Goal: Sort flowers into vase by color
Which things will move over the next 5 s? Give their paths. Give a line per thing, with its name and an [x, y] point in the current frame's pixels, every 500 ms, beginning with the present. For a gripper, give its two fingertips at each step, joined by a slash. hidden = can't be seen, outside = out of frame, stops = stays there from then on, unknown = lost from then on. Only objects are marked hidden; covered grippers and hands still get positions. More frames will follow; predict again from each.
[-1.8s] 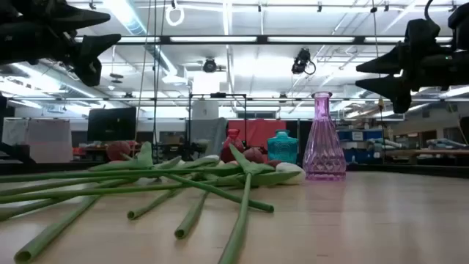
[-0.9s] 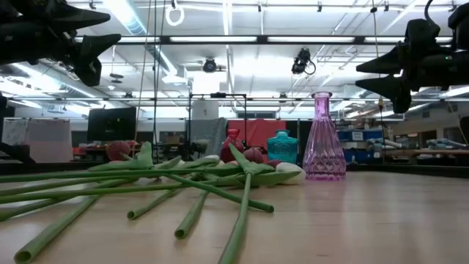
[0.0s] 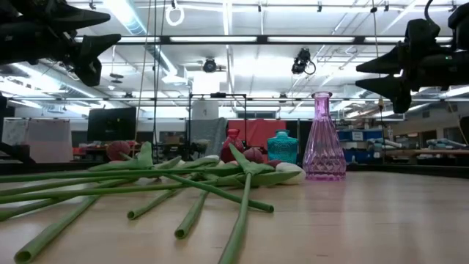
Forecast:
robot's left gripper: [121, 37]/[110, 19] [121, 37]/[110, 19] [121, 37]/[110, 19] [118, 17]/outside [118, 16]/outside [118, 17]/outside [120, 25]/[109, 6] [125, 53]/[117, 38] [111, 57]/[97, 39] [111, 52]/[96, 35] [110, 63]/[95, 46]
robot's right gripper: [356, 70]/[355, 84] [356, 70]/[355, 84] [356, 70]/[355, 84] [356, 70]/[355, 84] [357, 60]/[357, 74] [369, 18]/[360, 36] [323, 8]/[318, 26] [258, 27]/[264, 43] [235, 72]/[249, 91] [232, 126]/[256, 138] [244, 158]/[260, 159]

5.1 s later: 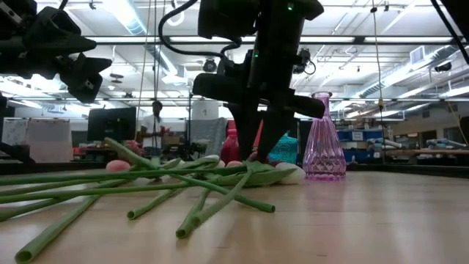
red tulip with green stem: [238, 185] [247, 186] [247, 186] [248, 186] [308, 176] [315, 162] [314, 138] [311, 95] [308, 53] [286, 43] [293, 33]
robot's right gripper: [244, 158]/[260, 158] [248, 147]/[264, 148] [256, 158]/[271, 158] [253, 158]/[268, 158] [258, 177]/[267, 177] [248, 160]/[251, 161] [252, 140]/[255, 140] [247, 84]/[250, 85] [241, 39]/[243, 40] [248, 16]/[249, 17] outside

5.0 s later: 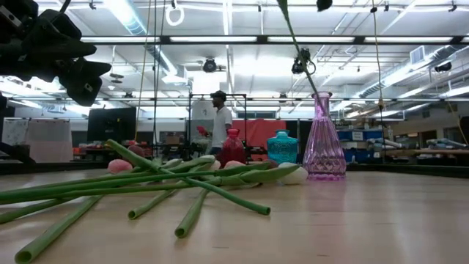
red tulip with green stem: [293, 33] [303, 16] [302, 28] [304, 23] [306, 18] [306, 16] [306, 16] [306, 18] [304, 28] [302, 43] [305, 52]
robot's right gripper: outside outside outside outside outside outside outside outside outside outside outside/[295, 4]

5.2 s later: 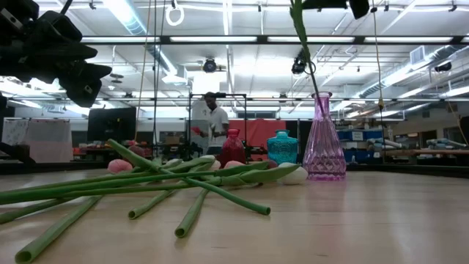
red tulip with green stem: [183, 177] [183, 177] [183, 177] [183, 177] [183, 177] [183, 177] [185, 176] [188, 175] [190, 159] [198, 129] [213, 181]
red tulip with green stem: [158, 178] [158, 178] [158, 178] [158, 178] [158, 178] [158, 178] [158, 179] [158, 180] [176, 165] [217, 142] [183, 188]
robot's left gripper: [109, 72]/[95, 55] [109, 68]/[95, 52] [118, 73]/[108, 58] [120, 121]/[114, 109] [124, 111]/[111, 99] [122, 82]/[105, 68] [118, 63]/[99, 46] [116, 65]/[98, 47] [99, 60]/[76, 36] [82, 59]/[51, 29] [96, 95]/[72, 71]
robot's right gripper: outside/[301, 7] outside/[309, 21] [326, 2]/[330, 22] [328, 9]/[328, 33] [273, 25]/[279, 55] [188, 91]/[214, 107] [156, 167]/[181, 163] [173, 176]/[176, 176] [176, 144]/[177, 144] [201, 87]/[201, 87] [177, 92]/[183, 95]

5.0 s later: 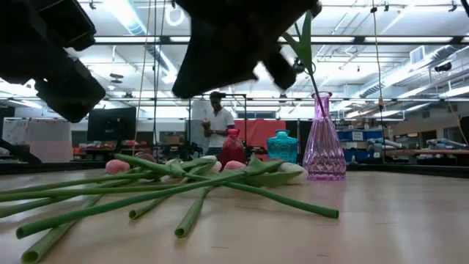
red tulip with green stem: [213, 181] [213, 181] [214, 181] [217, 180] [215, 176] [211, 149] [199, 77] [188, 26] [183, 7] hidden hidden
red tulip with green stem: [183, 188] [183, 188] [181, 188] [186, 186] [189, 185] [215, 144] [291, 146] [336, 169] [344, 174] stops
robot's left gripper: [96, 95]/[72, 71] [93, 88]/[67, 63] [91, 90]/[65, 65] [90, 89]/[63, 63] [89, 89]/[61, 63] [88, 89]/[61, 63] [97, 81]/[71, 54] [138, 60]/[124, 35] [134, 33]/[122, 10] [145, 47]/[139, 26] [164, 48]/[164, 28]
robot's right gripper: [177, 92]/[183, 95] [168, 135]/[186, 142] [179, 177]/[196, 177] [191, 181]/[196, 181] [188, 176]/[190, 176] [187, 136]/[189, 137] [188, 75]/[189, 76] [179, 21]/[181, 22] outside outside outside

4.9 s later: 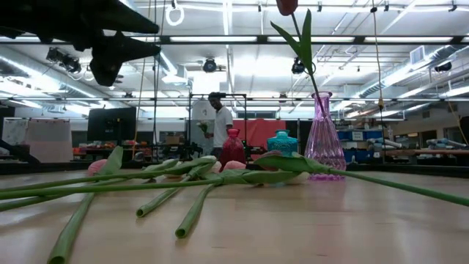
red tulip with green stem: hidden [352, 2] [329, 3] [306, 4] [305, 2] [305, 2] [286, 7] [262, 26] [265, 35] [269, 38] [274, 34]
robot's left gripper: [162, 50]/[160, 31] [184, 43]/[187, 24] [218, 52]/[224, 33] [252, 22]/outside [281, 12]/outside [296, 3]/outside [294, 15]/[295, 14] [273, 51]/[273, 51] [276, 61]/[276, 61] [281, 65]/[281, 64] [287, 60]/[287, 59]

